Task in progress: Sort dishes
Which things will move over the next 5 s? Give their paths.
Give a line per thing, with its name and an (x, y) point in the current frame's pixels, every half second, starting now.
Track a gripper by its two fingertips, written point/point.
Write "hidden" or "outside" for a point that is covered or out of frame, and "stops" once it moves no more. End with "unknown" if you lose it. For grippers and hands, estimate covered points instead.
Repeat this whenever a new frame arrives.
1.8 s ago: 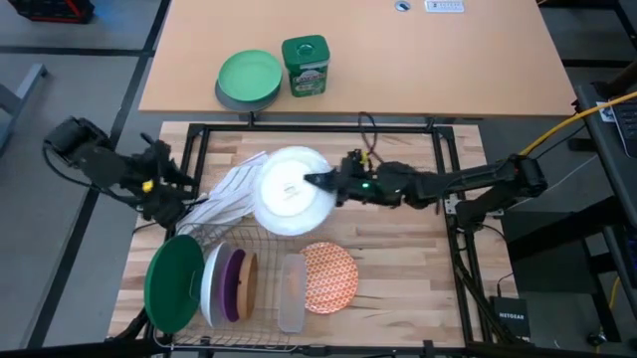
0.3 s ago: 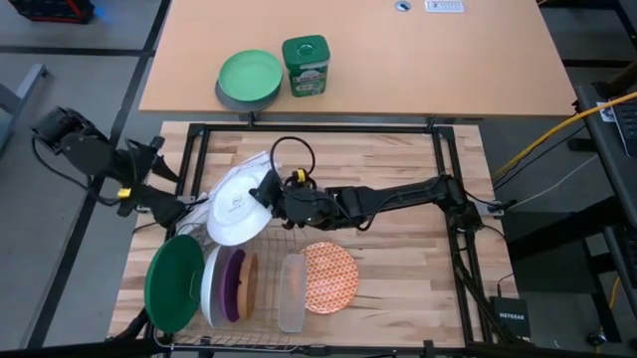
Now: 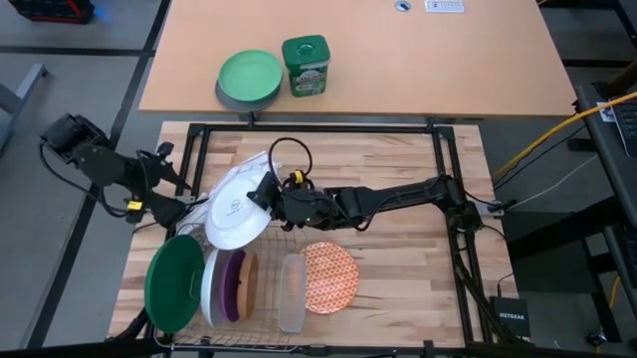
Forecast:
white plate with dark radial stripes: (239, 210) (235, 227) (237, 227) (254, 245) (280, 250) (291, 270) (286, 283) (280, 286) (279, 280) (280, 277) (277, 284)
robot's left gripper: (193, 191)/(187, 204) (193, 191)/(188, 205) (194, 214)/(186, 227) (192, 212)/(184, 225) (191, 212)/(183, 225) (192, 211)/(184, 224) stops
robot's right gripper: (249, 193)/(250, 195) (245, 207)/(246, 209) (244, 210)/(246, 212) (256, 220)/(258, 221) (279, 239)/(281, 240) (287, 248)/(289, 249) (282, 261)/(285, 262) (276, 267)/(279, 268) (277, 258)/(280, 259) (278, 258)/(281, 260) (274, 264)/(277, 265)

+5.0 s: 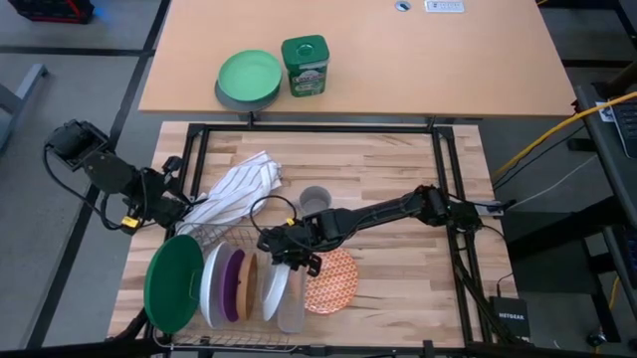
white plate with dark radial stripes: (277, 284) (276, 286) (275, 287) (275, 289) (275, 291) (271, 290) (264, 287) stops
robot's right gripper: (273, 264)/(276, 265) (271, 264)/(275, 266) (271, 271)/(276, 273) (271, 271)/(276, 273) (269, 266)/(276, 270) (269, 264)/(277, 268) (260, 262)/(267, 266) (261, 259)/(269, 263) (270, 255)/(278, 259) (269, 253)/(277, 257) (292, 230)/(300, 232)

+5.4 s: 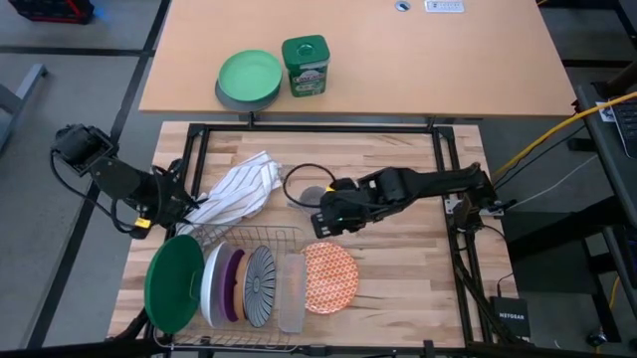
robot's left gripper: (200, 210)/(193, 223) (219, 215)/(214, 229) (231, 211)/(228, 225) (240, 201)/(240, 213) (260, 199)/(261, 212) (264, 203)/(265, 216) stops
robot's right gripper: (329, 228)/(337, 225) (350, 241)/(356, 235) (378, 264)/(383, 257) (411, 272)/(416, 266) (382, 274)/(388, 274) (367, 275)/(373, 276) (359, 278)/(364, 279) (353, 277)/(357, 279) (352, 272)/(357, 275) (347, 270)/(352, 272) (347, 276)/(352, 279)

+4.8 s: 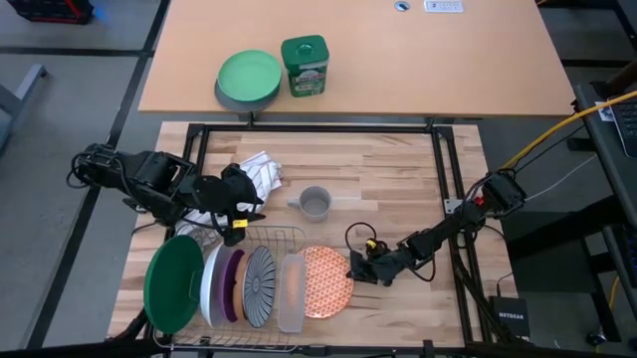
orange patterned plate: (318, 282) (316, 283) (312, 284) (309, 284) (309, 288) (317, 293) (341, 272) (349, 259) (347, 256) (344, 255) (340, 255)
robot's left gripper: (263, 203)/(265, 216) (263, 203)/(265, 216) (263, 203)/(265, 216) (263, 203)/(265, 216) (263, 203)/(265, 216) (263, 203)/(265, 216) (264, 203)/(265, 216) (291, 197)/(292, 210) (337, 203)/(338, 214) (354, 218)/(353, 229) (354, 219)/(352, 229)
robot's right gripper: (348, 276)/(353, 278) (343, 278)/(349, 279) (335, 282)/(340, 284) (335, 283)/(336, 283) (337, 287)/(338, 288) (346, 294)/(347, 294) (369, 273)/(369, 273) (377, 258)/(377, 258) (375, 257)/(376, 257) (373, 252)/(373, 252) (368, 251)/(369, 251)

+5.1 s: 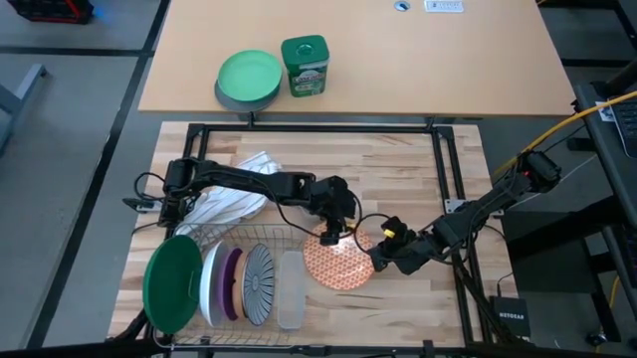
orange patterned plate: (339, 256) (339, 256) (339, 255) (345, 255) (354, 236) (364, 211) (355, 148) (356, 144) (362, 156) (366, 166) (365, 169)
robot's left gripper: (354, 219)/(352, 229) (346, 226)/(344, 235) (345, 232)/(344, 232) (349, 231)/(349, 231) (353, 221)/(353, 222) (355, 195)/(355, 195) (343, 143)/(343, 143) (347, 141)/(347, 141) (350, 154)/(350, 154) (356, 170)/(356, 170) (355, 174)/(355, 175)
robot's right gripper: (368, 251)/(368, 251) (366, 249)/(367, 249) (366, 252)/(368, 250) (369, 258)/(373, 255) (389, 243)/(393, 241) (399, 205)/(399, 210) (411, 167)/(407, 174) (410, 158)/(405, 165) (409, 159)/(403, 166) (399, 158)/(394, 165) (391, 156)/(390, 158)

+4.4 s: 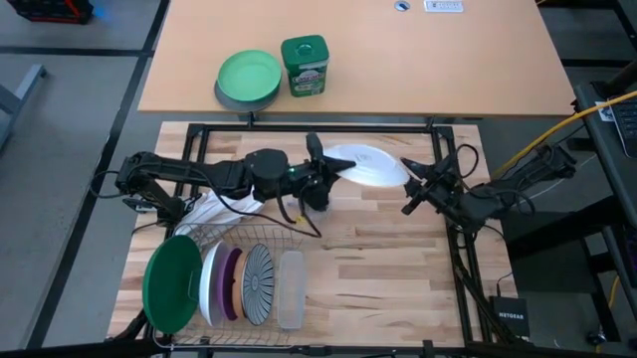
orange patterned plate: (366, 165) (366, 169) (365, 172) (362, 179) (357, 193) (356, 208) (348, 221) (315, 222) (282, 221) (252, 220) (257, 220)
robot's left gripper: (355, 164)/(355, 164) (356, 174)/(355, 175) (355, 175)/(355, 180) (348, 180)/(349, 194) (336, 203)/(339, 217) (326, 231)/(328, 247) (301, 209)/(304, 223) (257, 190)/(253, 201) (230, 191)/(225, 199) (195, 199)/(189, 207) (173, 186)/(172, 194)
robot's right gripper: (403, 159)/(398, 166) (391, 156)/(389, 160) (390, 158)/(389, 159) (385, 163)/(385, 164) (379, 170)/(379, 172) (375, 179)/(374, 181) (366, 191)/(366, 192) (336, 195)/(336, 196) (286, 186)/(286, 187) (263, 191)/(263, 191) (263, 194)/(264, 194)

